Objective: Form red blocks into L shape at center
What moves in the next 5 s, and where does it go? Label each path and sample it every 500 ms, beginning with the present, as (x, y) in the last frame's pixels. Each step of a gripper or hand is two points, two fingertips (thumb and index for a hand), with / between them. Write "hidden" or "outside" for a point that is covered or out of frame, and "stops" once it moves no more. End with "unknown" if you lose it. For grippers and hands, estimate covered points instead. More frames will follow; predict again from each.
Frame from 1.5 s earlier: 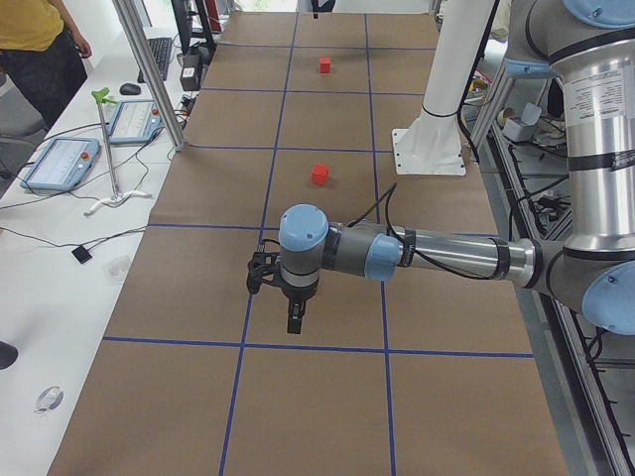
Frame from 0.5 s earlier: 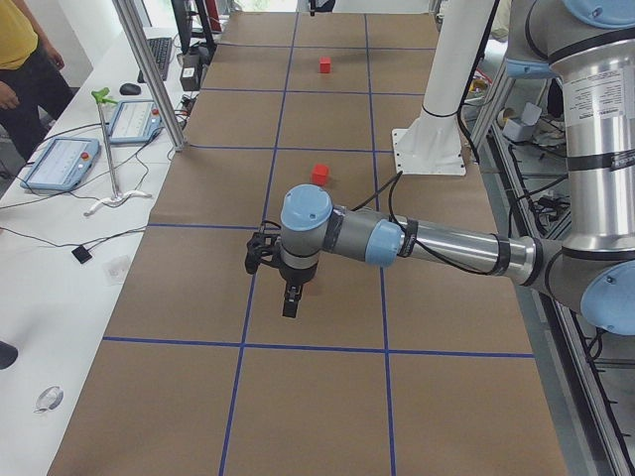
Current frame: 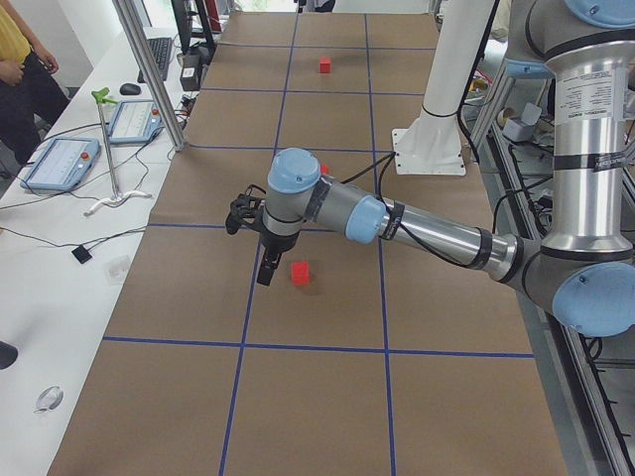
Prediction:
red block: (319, 175) hidden hidden hidden hidden (319, 175) (319, 175) (319, 175) (319, 175) (319, 175) (312, 163)
hand on the left: (22, 67)/(21, 76) (23, 75)/(24, 83) (25, 82)/(28, 90) (21, 87)/(25, 95) (17, 93)/(21, 99) (14, 96)/(18, 102) (13, 96)/(17, 102) (13, 96)/(17, 102) outside outside outside
hand on the right: (48, 66)/(54, 72) (62, 52)/(69, 57) (77, 38)/(84, 42) outside outside outside outside outside outside (73, 38)/(79, 42) (57, 43)/(63, 47)
robot's left gripper: (265, 284)/(278, 253) (246, 261)/(263, 233) (251, 222)/(267, 197) (276, 177)/(288, 155) (296, 172)/(306, 153) (312, 176)/(320, 157) (316, 178)/(323, 161) (315, 176)/(321, 159) (317, 182)/(322, 165) (320, 182)/(325, 168) (317, 174)/(320, 164)
robot's right gripper: (300, 15)/(295, 5) (297, 14)/(292, 5) (295, 21)/(293, 13) (296, 24)/(293, 17) stops

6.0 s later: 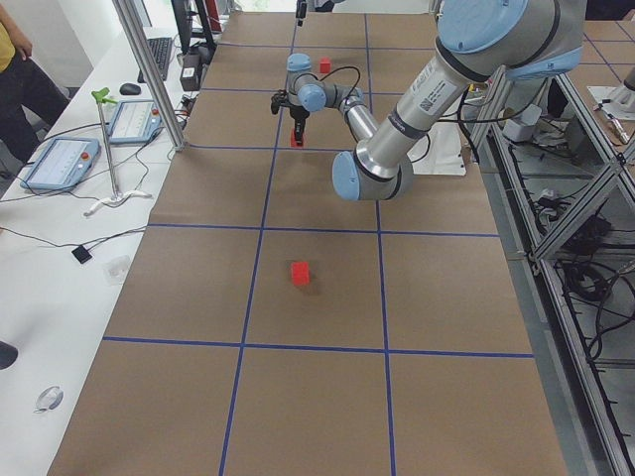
hand on the left: outside outside outside (6, 32)/(8, 38) (19, 35)/(23, 40) (33, 38)/(39, 42) outside outside outside outside (12, 118)/(15, 124)
hand on the right: (22, 54)/(27, 58) (32, 43)/(37, 47) (42, 33)/(47, 37) (52, 22)/(56, 27) outside outside outside outside outside outside (56, 67)/(61, 71)
robot's left gripper: (299, 146)/(301, 137) (297, 150)/(299, 142) (299, 150)/(301, 141) (301, 151)/(303, 141) (300, 148)/(304, 133) (297, 131)/(302, 116) (291, 141)/(302, 124) (288, 149)/(300, 132) stops
robot's right gripper: (299, 27)/(297, 20) (299, 27)/(297, 20) (299, 27)/(297, 20) (299, 27)/(297, 20) (299, 27)/(297, 20) (302, 27)/(300, 20) (316, 32)/(314, 25) (326, 51)/(326, 42) (325, 67)/(323, 58) stops

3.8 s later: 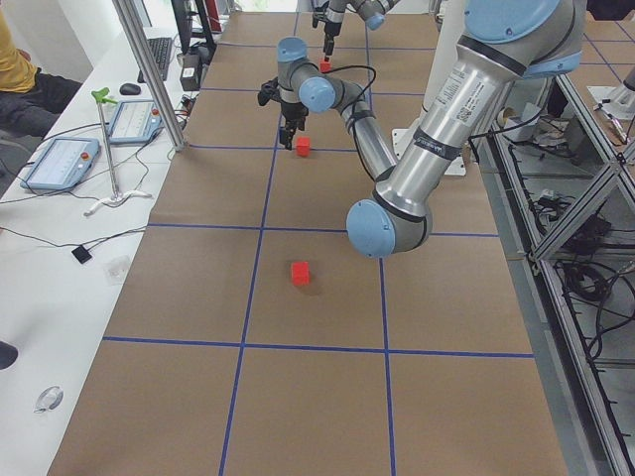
red block: (324, 65) (324, 65) (324, 65) (324, 65) (324, 65) (324, 65) (324, 65) (322, 65) (320, 66) (320, 75) (319, 84)
hand on the left: outside outside outside (22, 114)/(26, 121) (64, 100)/(69, 108) (82, 92)/(88, 102) (54, 97)/(59, 107) (60, 100)/(63, 110) (68, 103)/(70, 112) (92, 92)/(97, 100) (116, 81)/(124, 88)
hand on the right: outside outside outside (59, 66)/(65, 70) (75, 62)/(82, 66) (88, 59)/(96, 63) (96, 59)/(106, 63) (105, 59)/(115, 61) (113, 58)/(124, 59) (111, 60)/(123, 62) (110, 63)/(122, 66)
robot's left gripper: (289, 149)/(301, 132) (289, 150)/(301, 133) (289, 151)/(301, 134) (289, 151)/(301, 133) (288, 152)/(300, 134) (288, 152)/(300, 135) (288, 152)/(300, 135) (288, 152)/(300, 135) (281, 156)/(294, 139) (258, 176)/(273, 159) (241, 232)/(259, 211)
robot's right gripper: (325, 63)/(324, 54) (326, 67)/(324, 58) (324, 64)/(321, 56) (322, 67)/(320, 57) (323, 68)/(320, 58) (323, 70)/(321, 60) (324, 71)/(322, 61) (324, 70)/(322, 65) (317, 68)/(315, 63) (306, 72)/(306, 66) (313, 89)/(314, 83)

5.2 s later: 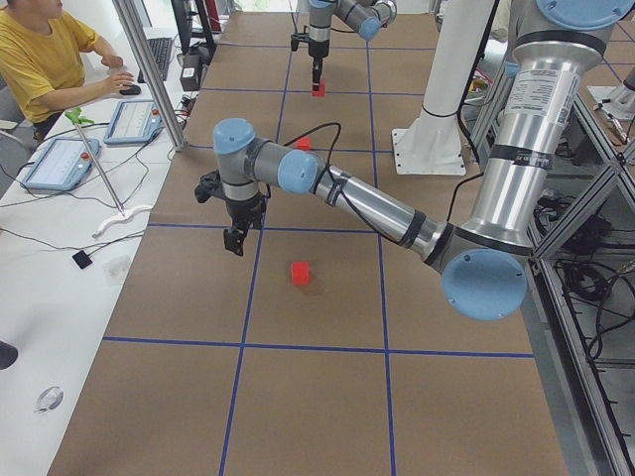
red block: (319, 88) (321, 104) (323, 120) (322, 129) (320, 132) (318, 136) (319, 141) (319, 146) stops
robot's left gripper: (237, 266)/(255, 241) (221, 317)/(240, 285) (224, 325)/(242, 292) stops
robot's right gripper: (317, 94)/(318, 87) (325, 108)/(326, 101) (322, 130)/(323, 122) (319, 135)/(319, 126) (315, 139)/(316, 130) (314, 142)/(315, 133) (315, 146)/(316, 137) (317, 151)/(318, 142) stops

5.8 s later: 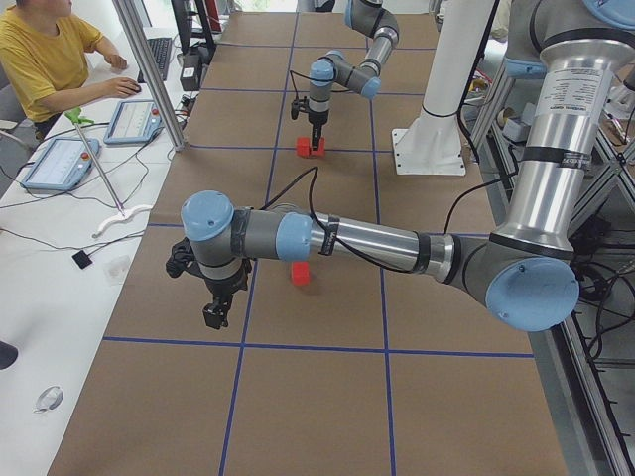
robot's left gripper: (224, 324)/(243, 291) (224, 324)/(243, 291) (224, 325)/(243, 292) (224, 325)/(243, 292) (224, 324)/(243, 291) (224, 324)/(243, 291) (224, 324)/(243, 291) (224, 324)/(243, 291) (214, 305)/(236, 275) (214, 269)/(239, 246) (257, 275)/(270, 249)
robot's right gripper: (315, 151)/(316, 143) (315, 151)/(316, 143) (315, 151)/(316, 143) (314, 151)/(316, 143) (314, 151)/(315, 143) (314, 152)/(316, 141) (314, 151)/(316, 137) (316, 133)/(318, 119) (295, 100)/(296, 88) (282, 70)/(281, 58) (284, 57)/(281, 45)

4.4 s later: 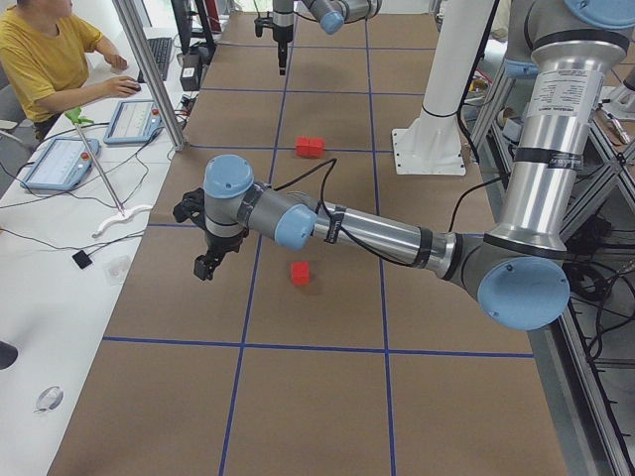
red block: (300, 273) (300, 273) (300, 273) (300, 273) (300, 273) (299, 271) (288, 246) (276, 220) (265, 195) (270, 178) (275, 162)
robot's left gripper: (209, 276)/(234, 251) (249, 272)/(265, 247) (275, 279)/(285, 254) (284, 277)/(290, 252) (289, 278)/(295, 255) (293, 282)/(300, 259) (295, 282)/(300, 266) (285, 258)/(293, 246) (253, 192)/(266, 185) (252, 176)/(267, 173) (266, 156)/(280, 157)
robot's right gripper: (282, 76)/(282, 64) (284, 58)/(281, 46) stops

